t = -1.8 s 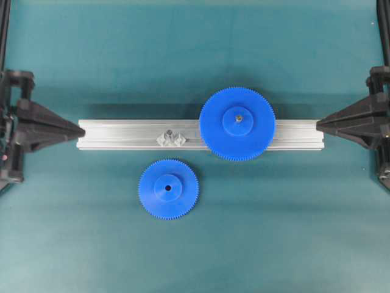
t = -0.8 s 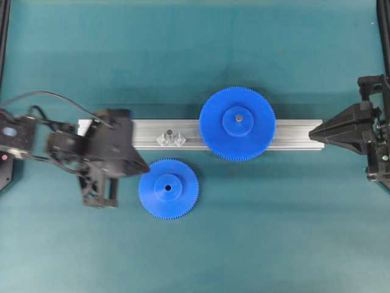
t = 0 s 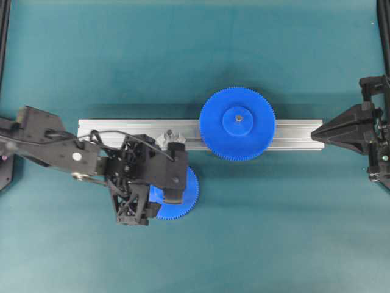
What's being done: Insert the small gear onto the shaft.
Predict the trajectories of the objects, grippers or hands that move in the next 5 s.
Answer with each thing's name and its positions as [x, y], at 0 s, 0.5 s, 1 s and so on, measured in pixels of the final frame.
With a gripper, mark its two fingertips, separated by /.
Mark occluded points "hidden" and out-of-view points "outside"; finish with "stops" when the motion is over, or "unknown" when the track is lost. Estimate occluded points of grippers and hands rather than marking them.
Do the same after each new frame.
small blue gear: [168, 189] [168, 189] [168, 189] [168, 189] [168, 189] [167, 189] [166, 186] [175, 166] [171, 139] [175, 133] [174, 134]
robot's left gripper: [168, 171]/[164, 211] [172, 170]/[170, 209] [173, 169]/[171, 207] [174, 169]/[172, 207] [176, 170]/[174, 208] [175, 173]/[173, 206] [175, 172]/[172, 203] [182, 146]/[180, 180] [175, 120]/[173, 153] [179, 114]/[178, 146] [169, 118]/[168, 149]
robot's right gripper: [313, 138]/[313, 134] [316, 138]/[315, 134] [318, 139]/[317, 134] [318, 140]/[318, 135] [319, 140]/[318, 136] [321, 139]/[320, 135] [322, 135]/[321, 130] [326, 129]/[326, 125] stops

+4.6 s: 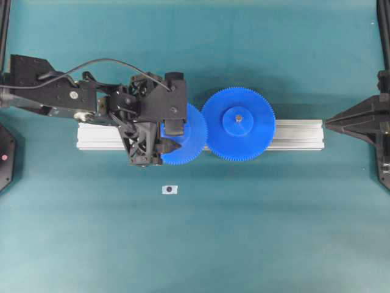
robot's left gripper: [179, 115]/[178, 147] [168, 118]/[167, 149] [162, 117]/[160, 149] [171, 116]/[168, 148] [168, 116]/[165, 148] [168, 113]/[164, 151] [170, 102]/[168, 141] [167, 108]/[164, 147] [169, 112]/[165, 150] [165, 106]/[163, 145] [140, 100]/[139, 141]

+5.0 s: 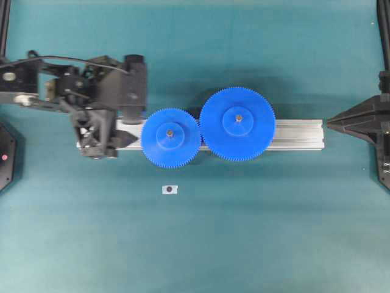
robot's left gripper: [141, 100]/[140, 141] [124, 108]/[121, 151] [110, 105]/[109, 149] [98, 108]/[97, 152] stops

